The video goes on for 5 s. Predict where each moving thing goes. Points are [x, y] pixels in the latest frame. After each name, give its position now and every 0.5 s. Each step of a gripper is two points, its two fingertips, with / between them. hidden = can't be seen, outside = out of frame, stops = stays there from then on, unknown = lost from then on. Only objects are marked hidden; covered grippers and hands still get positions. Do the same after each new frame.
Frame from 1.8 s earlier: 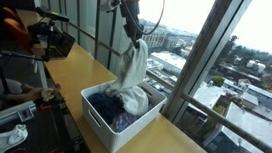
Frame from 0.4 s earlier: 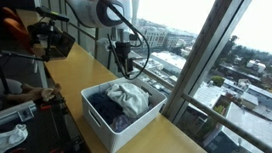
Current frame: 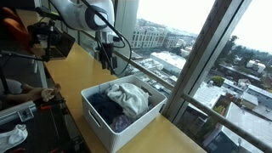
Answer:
white towel: [129, 99] [129, 99] [129, 99] [131, 100] [133, 101] [135, 103] stops
white plastic basket: [122, 113] [122, 113] [122, 113] [124, 113] [127, 115] [129, 116] stops
purple patterned garment with straps: [123, 116] [123, 116] [123, 116] [125, 118] [128, 119] [130, 121] stops
dark blue garment: [105, 108] [105, 108] [105, 108] [106, 108] [109, 110] [111, 111] stops
gripper: [113, 74]/[105, 69] [100, 79]/[89, 75] [97, 85]/[83, 83] [103, 87]/[87, 88] [108, 89]/[93, 92] [109, 91]/[98, 94] [106, 95]/[105, 95] [106, 96]/[106, 96] [107, 93]/[107, 93] [113, 78]/[113, 78] [116, 79]/[116, 79]

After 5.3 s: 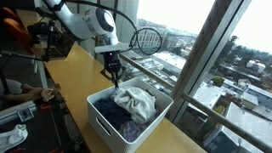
purple patterned garment with straps: [131, 122] [131, 123] [131, 123] [131, 123] [131, 123] [131, 123] [131, 123] [133, 126] stops
gripper: [118, 88]/[117, 88] [117, 98]/[114, 98] [118, 89]/[105, 91] [115, 75]/[100, 78] [111, 81]/[96, 84] [113, 86]/[100, 89] [117, 90]/[105, 93] [116, 93]/[110, 95] [114, 95]/[113, 95] [115, 94]/[115, 94] [120, 81]/[120, 81]

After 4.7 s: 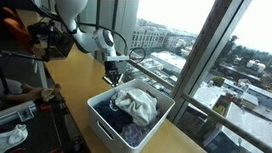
white towel: [137, 106] [137, 106] [137, 106] [137, 106] [137, 106] [137, 106] [137, 106] [137, 106] [141, 112] [141, 116] [141, 117]
purple patterned garment with straps: [134, 127] [134, 126] [134, 125] [134, 125] [134, 126] [134, 126] [134, 126] [134, 126] [136, 118] [135, 115] [133, 116]
gripper: [116, 90]/[116, 90] [122, 78]/[122, 78] [123, 73]/[123, 73] [122, 73]/[122, 73] [124, 77]/[123, 77] [120, 82]/[120, 82] [119, 83]/[119, 83] [119, 83]/[119, 83] [153, 79]/[153, 79] [157, 85]/[156, 85] [137, 97]/[136, 97]

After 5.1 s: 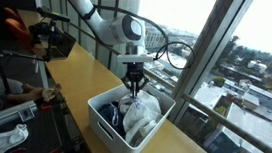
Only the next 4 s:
gripper: [136, 98]/[134, 98] [138, 99]/[127, 99] [135, 103]/[120, 101] [127, 119]/[121, 117] [126, 120]/[124, 119] [133, 107]/[125, 105] [140, 82]/[124, 80] [135, 78]/[122, 71] [134, 78]/[122, 71]

